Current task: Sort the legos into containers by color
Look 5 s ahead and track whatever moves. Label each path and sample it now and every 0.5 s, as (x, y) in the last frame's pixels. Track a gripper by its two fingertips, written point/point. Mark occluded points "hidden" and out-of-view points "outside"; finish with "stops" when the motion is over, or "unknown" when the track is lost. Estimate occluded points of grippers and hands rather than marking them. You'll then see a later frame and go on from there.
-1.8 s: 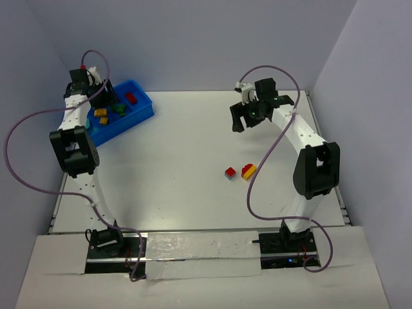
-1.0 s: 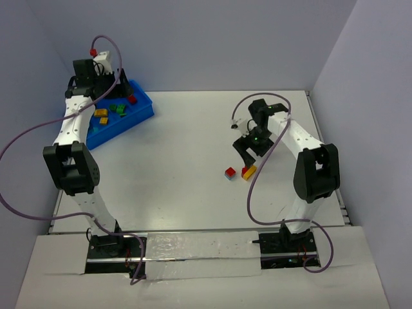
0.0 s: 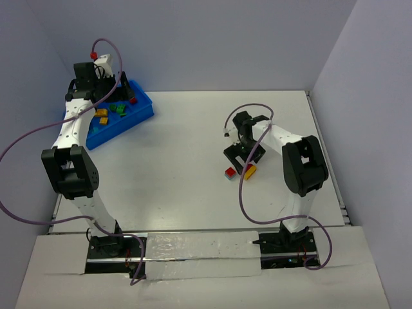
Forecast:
red rounded lego: (247, 170) (247, 170) (246, 169) (219, 122) (202, 110) (197, 113) hidden hidden (180, 100) (178, 100) (182, 103)
long yellow lego: (249, 173) (249, 173) (249, 172) (226, 124) (210, 112) (204, 115) (203, 116) (202, 117) (184, 102) (182, 102) (185, 106)
robot's left gripper: (117, 96)/(135, 94) (118, 96)/(135, 95) (124, 102)/(139, 100) (149, 100)/(159, 96) (181, 99)/(189, 97) (192, 104)/(200, 105) (197, 109)/(202, 110) (198, 110)/(202, 111) (180, 98)/(182, 98) (179, 98)/(178, 99) (185, 103)/(183, 104)
robot's right gripper: (240, 174)/(255, 163) (241, 179)/(256, 168) (243, 178)/(254, 169) (218, 123)/(229, 113) (196, 117)/(206, 105) (193, 119)/(203, 106) (192, 119)/(203, 106) (192, 119)/(204, 107) (198, 121)/(211, 106) (198, 116)/(202, 108) (192, 105)/(192, 101)

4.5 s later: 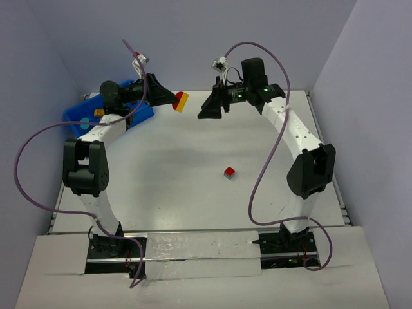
red rounded lego: (178, 100) (182, 103) (185, 106) (174, 103) (154, 97) (133, 90) (134, 97) (136, 103) (140, 106) hidden hidden
long yellow lego: (182, 102) (185, 106) (189, 109) (192, 112) (196, 114) (200, 116) (201, 116) (201, 113) (198, 106) (192, 95) (190, 93)
robot's left gripper: (179, 98)/(178, 99) (185, 103)/(183, 104) (187, 104)/(185, 105) (187, 105)/(186, 106) (142, 66)/(145, 66) (128, 83)/(134, 80) (130, 96)/(136, 93) (128, 98)/(139, 94) (135, 85)/(151, 82) (161, 91)/(172, 98) (176, 88)/(186, 104)
robot's right gripper: (198, 116)/(202, 108) (192, 105)/(192, 101) (190, 110)/(191, 107) (189, 112)/(189, 110) (193, 121)/(195, 119) (199, 118)/(202, 114) (200, 117)/(204, 114) (201, 116)/(205, 113) (197, 105)/(201, 103) (191, 93)/(194, 95) (189, 92)/(192, 94)

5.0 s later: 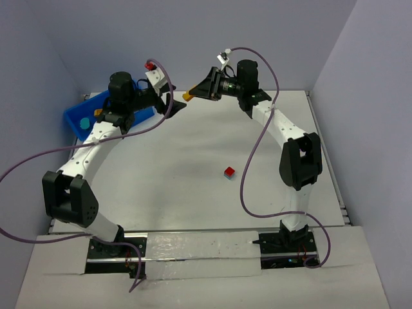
long yellow lego: (190, 93) (189, 95) (188, 94) (175, 91) (121, 94) (95, 108) (99, 114) (104, 115) (109, 116) stops
robot's left gripper: (176, 88)/(186, 104) (180, 88)/(189, 102) (185, 94)/(189, 101) (180, 92)/(183, 96) (104, 101)/(108, 100) (93, 113)/(97, 111) (96, 114)/(100, 112) (101, 114)/(105, 111) (101, 117)/(113, 110) (92, 92)/(110, 86) (108, 92)/(127, 91)
robot's right gripper: (189, 93)/(192, 94) (186, 96)/(190, 97) (186, 96)/(189, 96) (184, 93)/(192, 96) (212, 96)/(225, 95) (216, 105)/(230, 102) (216, 106)/(231, 102) (216, 106)/(231, 102) (216, 106)/(231, 102) (225, 128)/(238, 120) (233, 170)/(243, 159)

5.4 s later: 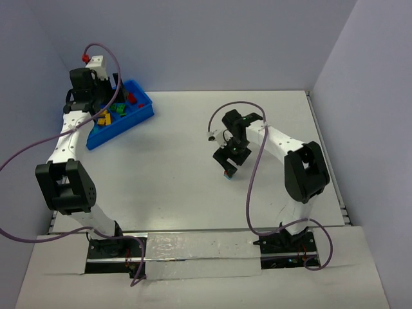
red square lego: (229, 172) (229, 172) (229, 172) (228, 167) (212, 137) (196, 106) (189, 104) (185, 107) (183, 109) (195, 108) (201, 108)
teal square lego: (229, 175) (229, 175) (229, 175) (227, 170) (209, 139) (190, 107) (183, 104) (180, 108) (177, 110) (123, 104) (91, 107)
robot's left gripper: (108, 94)/(127, 93) (108, 97)/(128, 96) (108, 97)/(128, 96) (108, 97)/(128, 96) (128, 98)/(143, 100) (162, 100)/(166, 105) (176, 104)/(176, 108) (179, 104)/(179, 107) (178, 106)/(178, 107) (116, 101)/(119, 100) (81, 103)/(88, 101)
robot's right gripper: (230, 177)/(239, 165) (228, 176)/(237, 167) (227, 176)/(234, 167) (227, 174)/(232, 169) (216, 112)/(220, 109) (192, 101)/(193, 101) (185, 106)/(185, 105) (183, 108)/(183, 107) (182, 109)/(183, 107) (195, 106)/(197, 105) (199, 109)/(202, 107)

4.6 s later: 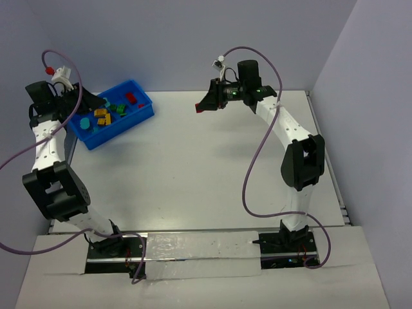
red square lego: (200, 108) (202, 108) (202, 108) (201, 107) (198, 96) (190, 87) (187, 92) (185, 96) (184, 97) (172, 89) (151, 89)
teal square lego: (106, 102) (86, 109) (86, 125) (87, 129) (88, 131) hidden hidden hidden hidden hidden hidden
robot's left gripper: (101, 102)/(106, 100) (80, 108)/(87, 107) (80, 121)/(87, 120) (78, 125)/(91, 122) (96, 97)/(108, 93) (158, 86)/(167, 93) (178, 84)/(184, 101) (183, 88)/(188, 107) (184, 92)/(187, 103) (175, 88)/(179, 97) (132, 73)/(139, 73)
robot's right gripper: (196, 108)/(199, 107) (199, 108)/(203, 106) (199, 109)/(202, 107) (198, 109)/(202, 107) (194, 93)/(199, 93) (185, 85)/(187, 87) (183, 93)/(183, 93) (181, 97)/(181, 97) (181, 98)/(181, 98) (183, 99)/(187, 100) (219, 89)/(232, 86)

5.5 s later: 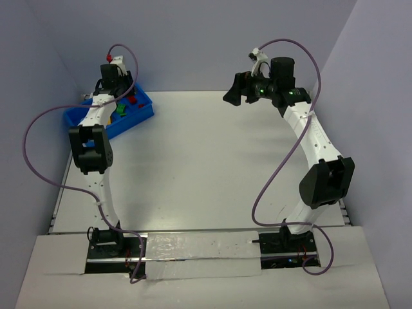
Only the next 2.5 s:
red square lego: (131, 93) (130, 96) (133, 104) stops
robot's left gripper: (129, 91)/(136, 90) (129, 95)/(135, 94) (124, 97)/(141, 95) (117, 75)/(137, 75) (116, 92)/(136, 93) (105, 128)/(128, 132)
robot's right gripper: (224, 98)/(239, 93) (226, 97)/(242, 92) (228, 96)/(245, 91) (250, 93)/(271, 91) (270, 104)/(292, 103) (278, 139)/(302, 134)

